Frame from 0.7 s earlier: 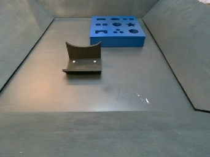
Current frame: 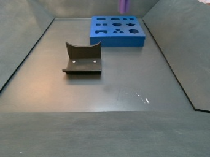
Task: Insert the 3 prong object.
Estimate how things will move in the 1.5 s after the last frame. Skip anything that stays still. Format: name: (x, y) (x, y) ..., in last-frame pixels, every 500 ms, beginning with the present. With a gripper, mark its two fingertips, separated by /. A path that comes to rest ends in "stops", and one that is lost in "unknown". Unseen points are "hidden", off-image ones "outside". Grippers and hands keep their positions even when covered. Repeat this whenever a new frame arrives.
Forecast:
purple three-prong peg: (124, 1) (130, 7) (126, 13) (121, 15)
robot gripper: outside outside (121, 0)/(133, 1) (116, 2)/(128, 3)

